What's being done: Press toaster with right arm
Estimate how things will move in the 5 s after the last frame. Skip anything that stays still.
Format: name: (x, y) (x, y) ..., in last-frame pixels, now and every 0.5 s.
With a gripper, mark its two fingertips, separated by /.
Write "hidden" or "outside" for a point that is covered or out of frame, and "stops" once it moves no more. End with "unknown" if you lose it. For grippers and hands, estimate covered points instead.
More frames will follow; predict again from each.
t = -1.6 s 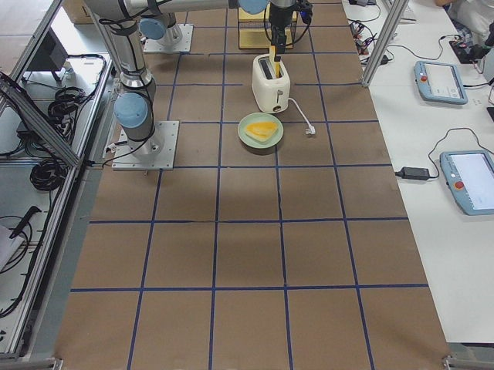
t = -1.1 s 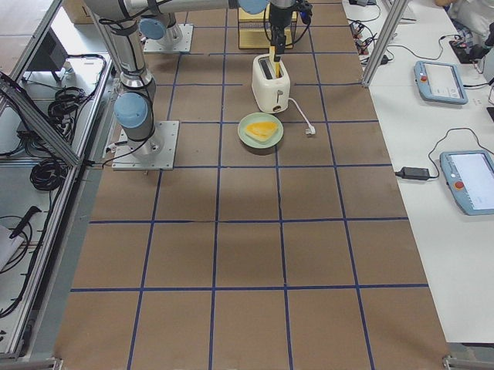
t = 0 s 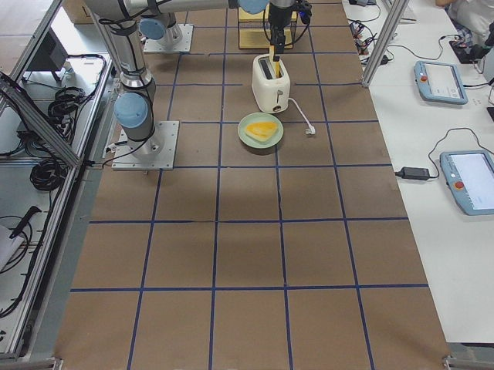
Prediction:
black robot gripper: (276, 61)/(277, 61) (279, 61)/(280, 61) (281, 60)/(283, 60) (283, 66)/(285, 66) (285, 74)/(287, 74) (285, 80)/(286, 80) (283, 86)/(285, 86) (278, 93)/(281, 93) (277, 96)/(279, 96) stops

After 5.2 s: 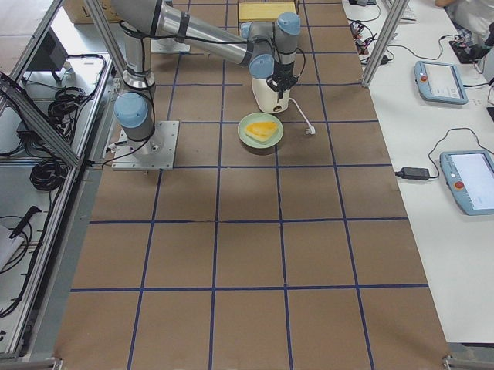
black robot gripper: (279, 99)/(282, 99) (279, 101)/(281, 101) (279, 103)/(281, 103) (279, 104)/(281, 104) (279, 103)/(281, 103) (279, 98)/(281, 98) (279, 87)/(282, 87) (277, 75)/(278, 75) (274, 64)/(275, 64) stops

